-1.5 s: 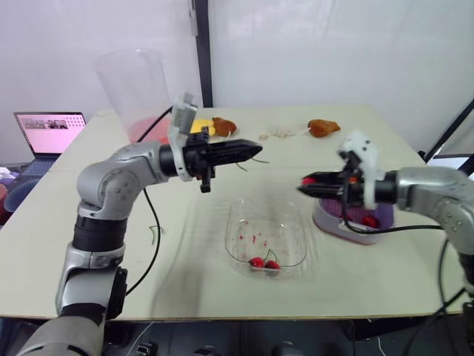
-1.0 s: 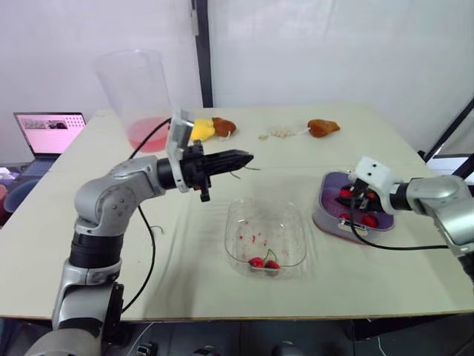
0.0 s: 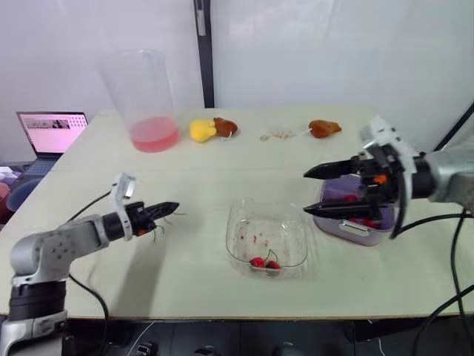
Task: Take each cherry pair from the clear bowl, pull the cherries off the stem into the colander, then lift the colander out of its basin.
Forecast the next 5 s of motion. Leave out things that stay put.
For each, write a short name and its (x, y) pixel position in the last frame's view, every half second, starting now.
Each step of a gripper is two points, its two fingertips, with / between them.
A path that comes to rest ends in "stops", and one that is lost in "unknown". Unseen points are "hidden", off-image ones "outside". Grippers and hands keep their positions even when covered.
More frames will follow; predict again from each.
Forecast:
red cherry: (272, 266) (272, 266) (272, 266) (272, 266) (272, 266) (271, 265) (270, 263) (268, 258) (266, 252) (264, 246) (265, 245)
red cherry: (256, 263) (256, 263) (256, 263) (256, 263) (256, 263) (254, 260) (252, 255) (252, 250) (251, 245) (251, 239) (251, 239)
green cherry stem: (169, 217) (159, 226) (149, 236) stops
green cherry stem: (270, 254) (270, 254) (270, 254) (270, 254) (270, 254) hidden hidden hidden hidden (266, 234) (266, 234)
left gripper: (179, 203)/(179, 205) (182, 181)/(187, 192) (185, 158)/(195, 178) (205, 180)/(211, 210) (207, 197)/(212, 228) (204, 205)/(210, 235) (202, 209)/(208, 238) (203, 208)/(209, 237) (206, 208)/(211, 236) (209, 207)/(213, 235) (210, 208)/(215, 237)
right gripper: (303, 176)/(303, 209) (296, 178)/(294, 212) (288, 180)/(285, 214) (273, 208)/(272, 240) (264, 231)/(264, 257) (257, 242)/(260, 263) (254, 249)/(260, 265) (256, 248)/(264, 262) (258, 237)/(261, 257) (259, 226)/(258, 252) (258, 236)/(261, 264)

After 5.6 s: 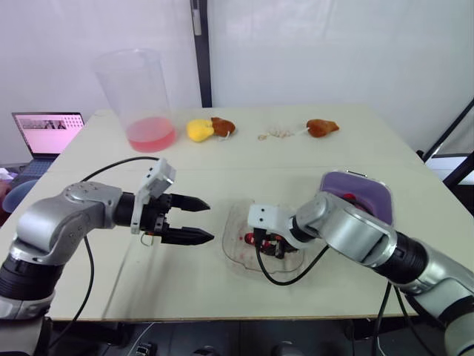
red cherry: (265, 245) (251, 214) (239, 190) (235, 181) (237, 176) (235, 176) (234, 176) (238, 175) (240, 176) (246, 181) (248, 182)
red cherry: (251, 239) (237, 211) (226, 190) (219, 184) (222, 181) (221, 179) (219, 177) (222, 179) (222, 180) (226, 186) (227, 186)
green cherry stem: hidden hidden (238, 176) (233, 169) (235, 163) (234, 163) (234, 162) (235, 162) (237, 163) (242, 167) (243, 168)
left gripper: (210, 208)/(214, 237) (214, 184)/(220, 208) (219, 162)/(228, 181) (228, 147)/(240, 161) (236, 159)/(238, 162) (238, 156)/(239, 159) (240, 154)/(241, 156) (239, 153)/(240, 155) (241, 152)/(242, 154) (247, 157)/(248, 159) (249, 158)/(249, 160)
right gripper: (261, 240)/(261, 250) (250, 210)/(249, 218) (240, 185)/(239, 193) (237, 176)/(236, 184) (240, 170)/(239, 179) (238, 170)/(238, 179) (237, 170)/(236, 179) (247, 158)/(245, 184) (263, 161)/(249, 187) (250, 171)/(236, 189) (248, 175)/(235, 188)

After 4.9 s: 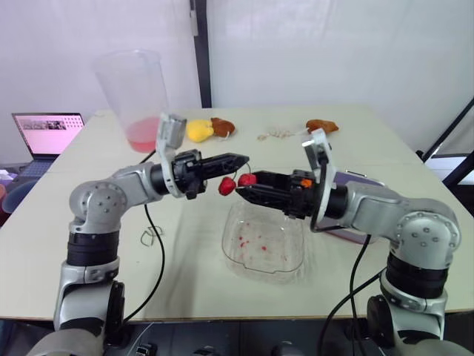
red cherry: (247, 182) (248, 183) (248, 189) (265, 210) (312, 212) (355, 214) stops
red cherry: (227, 186) (228, 187) (228, 187) (230, 189) (230, 189) (231, 189) (237, 183) (238, 179) (238, 181) (251, 187) (300, 193)
green cherry stem: (243, 168) (244, 168) (244, 170) (243, 175) (244, 176) (245, 176) (249, 168) (251, 164) (252, 164) (253, 167) (251, 169)
left gripper: (248, 157)/(249, 159) (249, 159)/(250, 161) (249, 159)/(250, 161) (250, 161)/(251, 163) (251, 162)/(252, 165) (252, 163)/(253, 166) (255, 154)/(256, 156) (256, 151)/(257, 153) stops
right gripper: (248, 174)/(235, 189) (248, 176)/(236, 186) (248, 182)/(239, 191) (266, 201)/(257, 211) (320, 192)/(304, 208) (364, 183)/(343, 203) (276, 174)/(262, 192) (236, 171)/(227, 183) (235, 173)/(228, 180) (248, 179)/(243, 184) (297, 187)/(292, 193)

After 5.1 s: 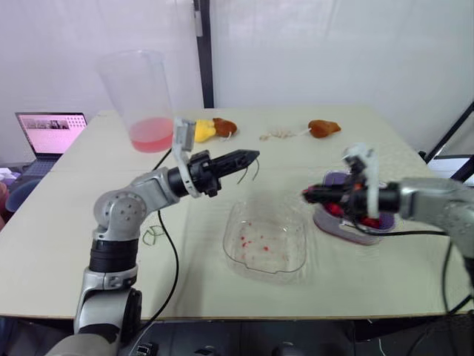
red cherry: (310, 194) (360, 197) (341, 210) (341, 210) (341, 210) (341, 210) (341, 210) (341, 210) (341, 210) (344, 211) (346, 212)
green cherry stem: (250, 170) (241, 176) (230, 178) (166, 211) (138, 246) (133, 239) stops
left gripper: (258, 152)/(259, 154) (249, 159)/(250, 161) (238, 162)/(238, 164) (175, 197)/(175, 200) (144, 228)/(145, 230) (126, 206)/(131, 207) (178, 188)/(181, 213) (227, 178)/(224, 213) (237, 183)/(236, 219) (234, 187)/(237, 222) (230, 187)/(236, 221)
right gripper: (307, 188)/(302, 195) (360, 191)/(352, 199) (384, 151)/(364, 171) (357, 166)/(354, 196) (313, 180)/(318, 217) (314, 181)/(318, 213) (359, 196)/(349, 224) (438, 234)/(414, 260) (397, 222)/(382, 252) (363, 220)/(356, 243) (352, 225)/(349, 236)

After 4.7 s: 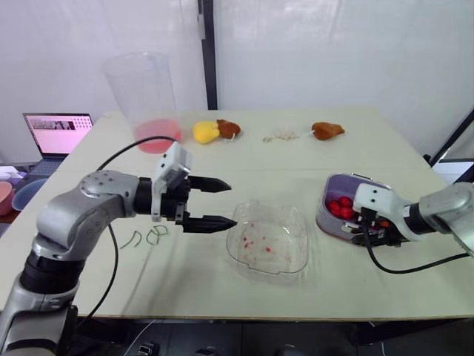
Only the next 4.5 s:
purple colander: (358, 207) (360, 204) (365, 186) (368, 175) (372, 174) (367, 176) (328, 169) (279, 164) (274, 179) (279, 178)
red cherry: (333, 206) (335, 204) (343, 183) (348, 170) (353, 167) (347, 170) (310, 168) (264, 168) (259, 183) (264, 183)
red cherry: (361, 216) (362, 214) (370, 195) (374, 185) (377, 184) (371, 185) (333, 177) (285, 169) (282, 182) (286, 182)
red cherry: (346, 212) (346, 211) (354, 191) (360, 179) (364, 177) (358, 179) (322, 175) (275, 172) (271, 186) (275, 186)
red cherry: (345, 202) (347, 200) (355, 180) (361, 169) (367, 169) (363, 173) (326, 167) (279, 161) (276, 176) (280, 175)
left gripper: (232, 188)/(237, 223) (229, 186)/(236, 220) (232, 188)/(237, 222) (233, 189)/(237, 223) (231, 190)/(235, 223) (223, 184)/(228, 215) (206, 177)/(217, 202) (189, 177)/(205, 198) (175, 183)/(193, 204) (166, 190)/(183, 211)
right gripper: (354, 222)/(350, 240) (351, 228)/(348, 234) (358, 209)/(355, 216) (363, 198)/(359, 205) (366, 196)/(362, 202) (361, 197)/(357, 204) (327, 189)/(323, 196) (282, 181)/(280, 187) (304, 182)/(298, 194) (372, 155)/(358, 179)

